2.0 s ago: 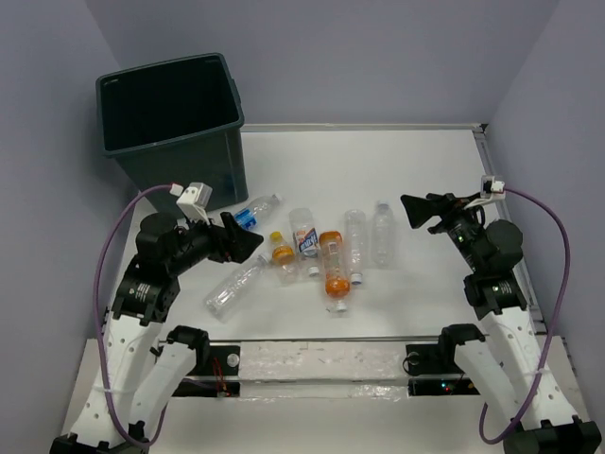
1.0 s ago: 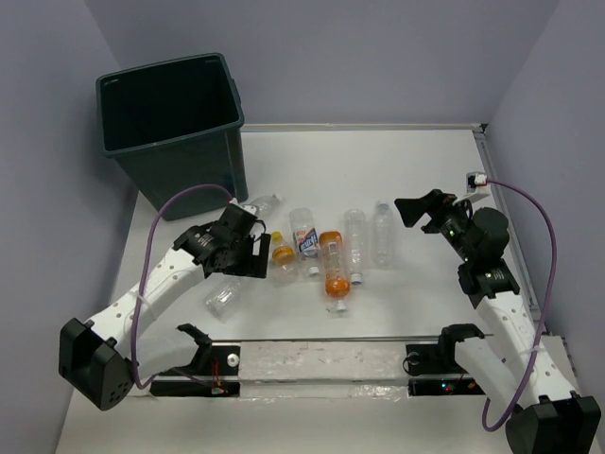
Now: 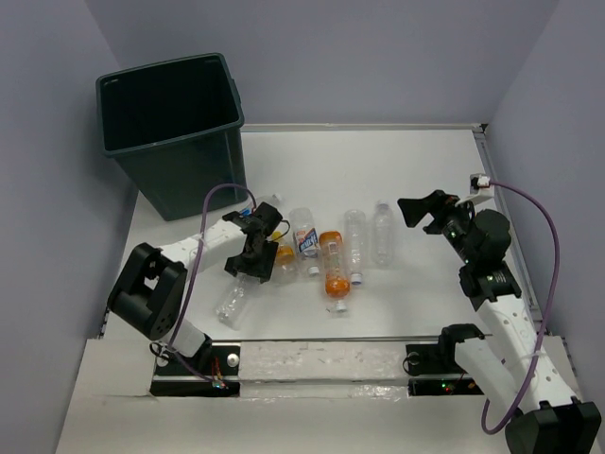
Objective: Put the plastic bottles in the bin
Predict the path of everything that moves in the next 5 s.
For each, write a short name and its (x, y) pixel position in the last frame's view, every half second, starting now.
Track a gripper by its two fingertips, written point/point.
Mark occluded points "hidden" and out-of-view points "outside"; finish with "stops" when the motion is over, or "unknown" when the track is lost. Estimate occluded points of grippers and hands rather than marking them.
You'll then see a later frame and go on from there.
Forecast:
clear bottle with blue-white cap: (241, 289) (248, 242) (243, 124) (179, 72) (184, 128) hidden hidden hidden hidden hidden hidden
clear unlabeled bottle: (383, 235) (383, 235) (383, 235) (383, 234) (383, 222) (374, 173) (273, 90) (219, 68) (199, 95) (182, 124) hidden
robot's left gripper: (240, 276)/(262, 281) (246, 228)/(268, 231) (234, 98)/(259, 94) (147, 43)/(170, 29) (159, 83)/(190, 64) (218, 179)/(248, 175) (247, 254)/(267, 245) (263, 274)/(283, 265) (267, 273)/(287, 265) (269, 260)/(292, 251) (269, 253)/(291, 246)
robot's right gripper: (399, 199)/(424, 201) (391, 206)/(417, 214) (375, 222)/(401, 229) (371, 225)/(395, 232) (380, 220)/(395, 224) (382, 179)/(397, 180) (264, 88)/(280, 81) (205, 79)/(221, 72) (196, 90)/(224, 76) (272, 138)/(301, 118) (342, 221)/(370, 217)

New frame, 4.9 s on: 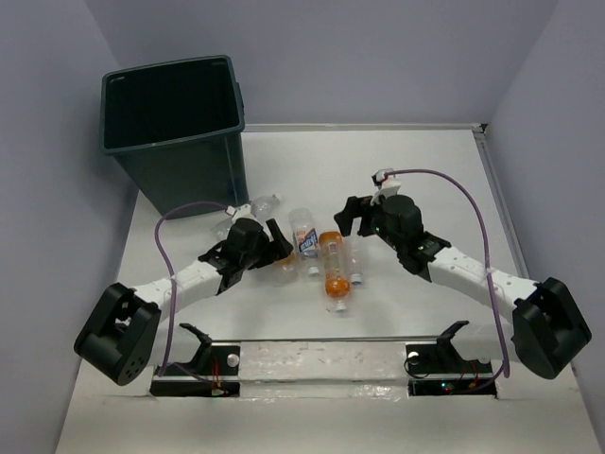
small yellow-capped bottle: (284, 257) (279, 256) (272, 207) (216, 91) hidden hidden hidden hidden hidden hidden hidden
slim clear bottle: (355, 246) (355, 246) (358, 246) (365, 244) (370, 226) (331, 188) (250, 109) (221, 75) (225, 79) hidden hidden
robot's left gripper: (268, 254)/(292, 246) (272, 255)/(290, 249) (264, 216)/(284, 212) (192, 69)/(218, 59) (172, 80)/(206, 65) (216, 193)/(249, 189) (230, 240)/(257, 233) (241, 250)/(266, 241) (242, 250)/(266, 241) (226, 247)/(252, 235) (224, 219)/(255, 212)
robot's right gripper: (336, 213)/(363, 208) (348, 228)/(376, 228) (349, 225)/(370, 226) (359, 221)/(377, 222) (364, 202)/(382, 202) (318, 163)/(335, 158) (229, 71)/(248, 61) (215, 47)/(233, 39) (221, 64)/(240, 58) (206, 95)/(234, 75) (308, 157)/(333, 141)

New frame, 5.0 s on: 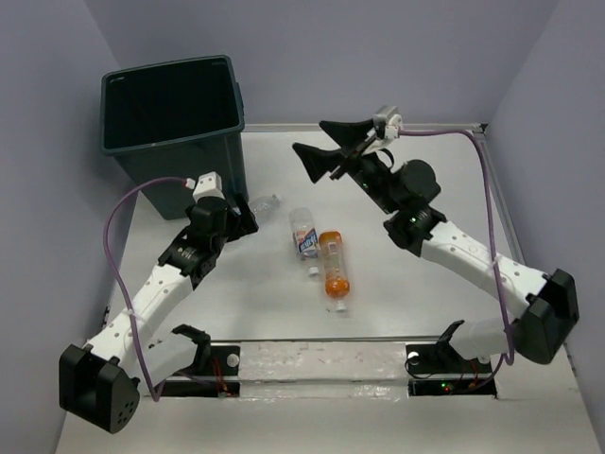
clear bottle with blue label: (246, 219) (246, 219) (247, 219) (259, 222) (269, 199) (223, 100) (196, 85) (214, 106) (221, 113) stops
orange bottle: (335, 269) (335, 269) (335, 269) (335, 269) (340, 268) (347, 258) (349, 231) (314, 162) (259, 83) (232, 75) hidden
robot's left gripper: (222, 224)/(253, 216) (239, 208)/(268, 217) (243, 210)/(270, 221) (252, 217)/(269, 224) (263, 201)/(282, 208) (231, 110)/(256, 111) (144, 51)/(180, 34) (178, 132)/(210, 124) (244, 253)/(265, 249) (260, 268)/(279, 262) (276, 279)/(297, 272)
robot's right gripper: (295, 142)/(321, 123) (346, 212)/(368, 208) (341, 230)/(365, 230) (324, 248)/(349, 246) (330, 250)/(351, 249) (340, 239)/(354, 239) (347, 213)/(362, 212) (311, 137)/(326, 133) (244, 43)/(260, 38) (226, 51)/(242, 47) (209, 82)/(240, 68)

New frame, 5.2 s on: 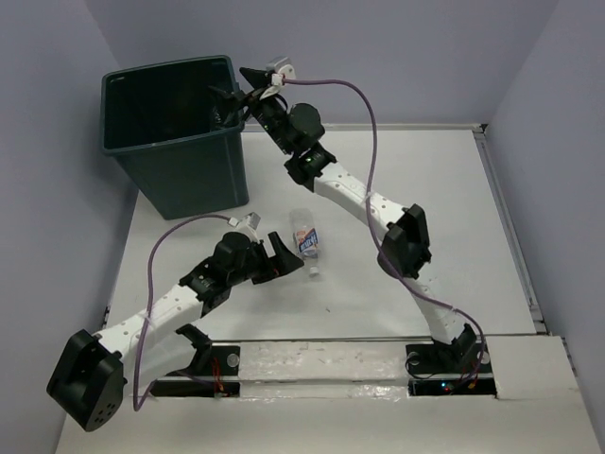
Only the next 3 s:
bottle with blue-orange label: (305, 240) (304, 240) (304, 239) (258, 152) (198, 74) (193, 102) (193, 121)
robot's left gripper: (280, 269)/(302, 262) (292, 247)/(318, 241) (292, 230)/(317, 229) (306, 184)/(331, 183) (135, 22)/(165, 2) (158, 75)/(190, 57) (141, 73)/(178, 61)
robot's right gripper: (209, 88)/(239, 70) (323, 173)/(352, 155) (342, 236)/(366, 223) (357, 248)/(379, 237) (358, 255)/(379, 244) (352, 259)/(373, 248) (372, 232)/(396, 216)

